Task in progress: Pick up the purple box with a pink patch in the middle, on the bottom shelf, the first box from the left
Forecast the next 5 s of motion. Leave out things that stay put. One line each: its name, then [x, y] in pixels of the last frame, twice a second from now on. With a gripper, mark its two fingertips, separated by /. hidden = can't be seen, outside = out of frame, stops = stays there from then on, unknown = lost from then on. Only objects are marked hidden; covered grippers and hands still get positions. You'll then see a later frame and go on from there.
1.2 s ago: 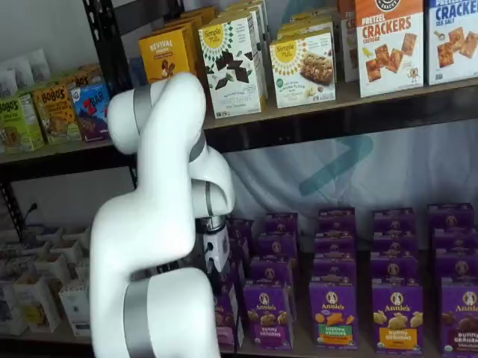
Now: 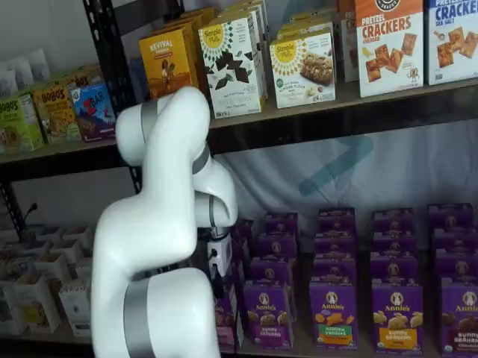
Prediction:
gripper: [220, 295]/[228, 274] [219, 299]/[227, 278] [217, 307]/[225, 285] [216, 311]/[224, 289] [218, 310]/[223, 293] [217, 311]/[223, 295] [218, 310]/[223, 297] [219, 308]/[222, 299] [219, 307]/[221, 299] [217, 307]/[220, 300] [214, 306]/[217, 298]

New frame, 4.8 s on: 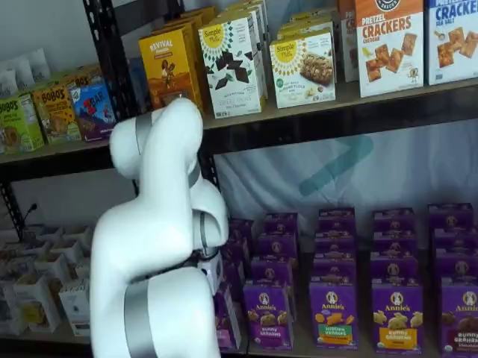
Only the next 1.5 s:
purple box with pink patch: [212, 320] [206, 325] [202, 329] hidden
gripper: [216, 308]/[218, 300] [211, 306]/[214, 298] [199, 315]/[203, 305] [189, 316]/[193, 306]

